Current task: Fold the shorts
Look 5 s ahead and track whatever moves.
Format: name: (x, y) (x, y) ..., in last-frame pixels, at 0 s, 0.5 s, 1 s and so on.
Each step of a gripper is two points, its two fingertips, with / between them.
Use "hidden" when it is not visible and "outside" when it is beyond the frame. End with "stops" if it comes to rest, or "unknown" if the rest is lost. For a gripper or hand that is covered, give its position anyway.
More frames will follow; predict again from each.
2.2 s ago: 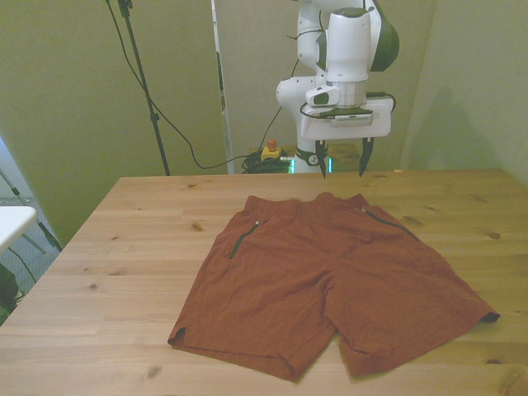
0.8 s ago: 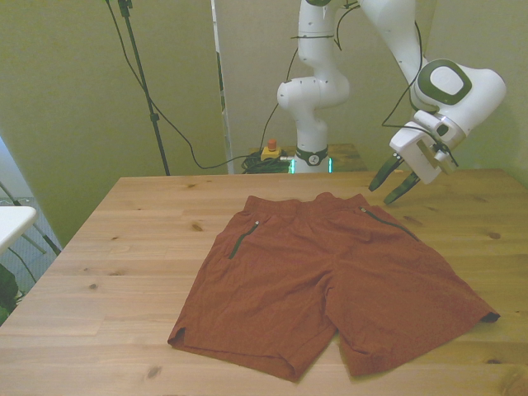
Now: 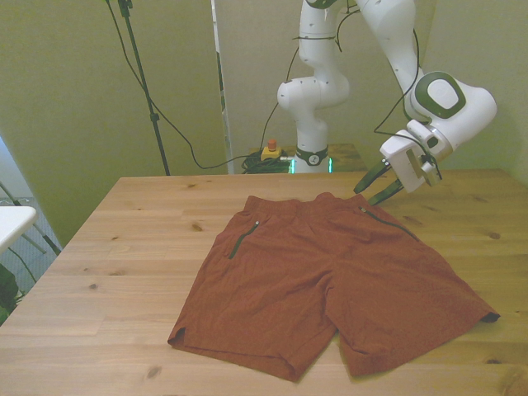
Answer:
rust-orange shorts: (322, 284) (322, 284) (322, 284) (322, 284) (322, 282) (322, 279) (319, 277) (316, 274) (313, 275) (307, 273) (302, 273)
gripper: (358, 191)/(369, 203) (353, 191)/(363, 204) (352, 198)/(357, 203) (354, 201)/(355, 202) (361, 195)/(361, 195) (342, 178)/(342, 178) (342, 169)/(342, 169) (319, 169)/(319, 169) (293, 193)/(293, 193) (290, 182)/(290, 182) (276, 190)/(276, 190)

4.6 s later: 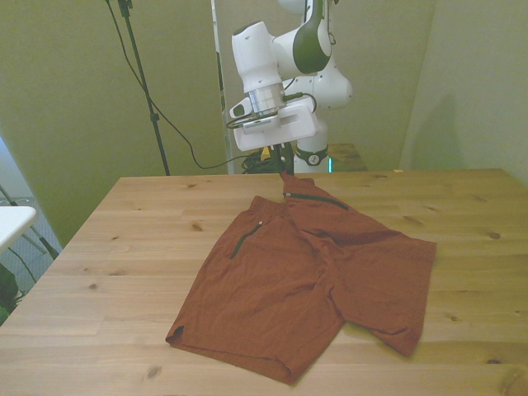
rust-orange shorts: (306, 272) (301, 274) (297, 275) stops
gripper: (287, 181)/(287, 181) (275, 192)/(276, 192) (268, 193)/(282, 192) (276, 166)/(306, 167) (338, 188)/(366, 200) (359, 197)/(376, 217) (385, 207)/(403, 225) (384, 209)/(404, 225) (361, 218)/(381, 236) (351, 223)/(373, 242) (358, 232)/(370, 242)

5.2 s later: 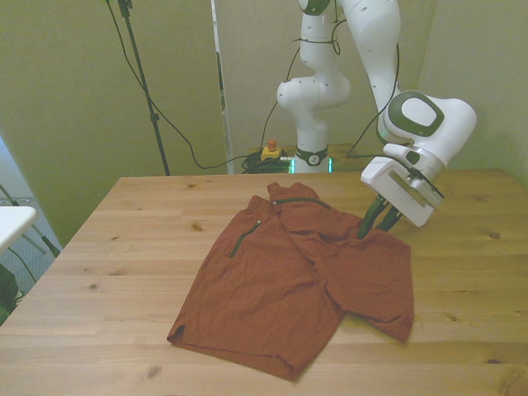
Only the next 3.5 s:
rust-orange shorts: (295, 275) (295, 275) (291, 275) (275, 279) (264, 281) (259, 282) (256, 283) (253, 283)
gripper: (360, 235)/(370, 242) (364, 239)/(365, 239) (335, 227)/(335, 227) (272, 214)/(272, 214) (239, 229)/(239, 229) (198, 232)/(199, 233) (151, 218)/(168, 229) (189, 200)/(226, 219)

